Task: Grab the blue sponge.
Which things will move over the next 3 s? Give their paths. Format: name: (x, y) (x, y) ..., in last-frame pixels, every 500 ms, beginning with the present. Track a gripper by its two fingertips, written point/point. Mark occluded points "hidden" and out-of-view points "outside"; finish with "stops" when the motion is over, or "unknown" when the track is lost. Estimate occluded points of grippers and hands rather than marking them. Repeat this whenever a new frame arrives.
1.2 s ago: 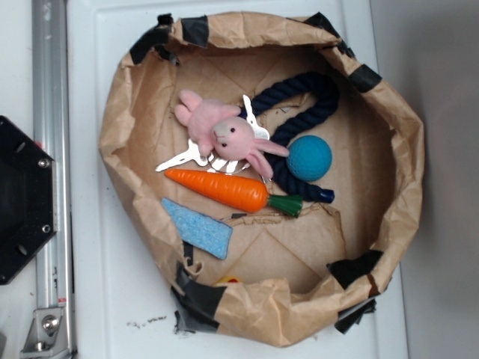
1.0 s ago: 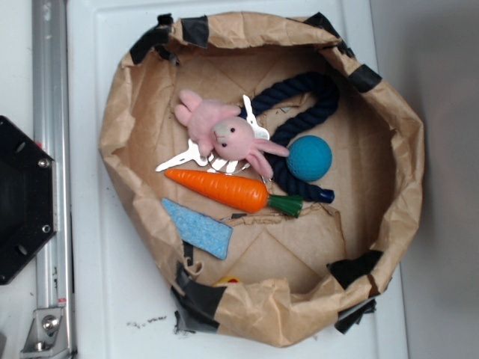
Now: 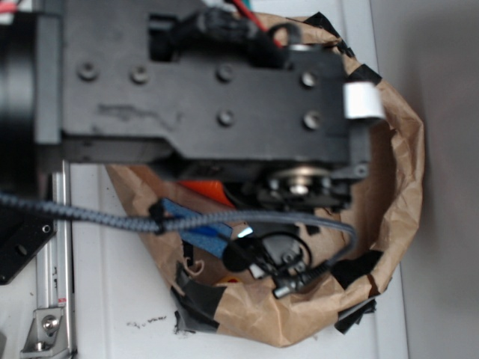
yellow rubber duck: (228, 290) hidden hidden hidden (246, 255) (249, 251) (245, 253)
black robot gripper: (268, 211)/(268, 136) (248, 230)/(250, 161) (228, 248)/(233, 186) (205, 256)/(215, 200) (191, 251)/(204, 201) (192, 240)/(203, 198) (190, 235)/(198, 205)

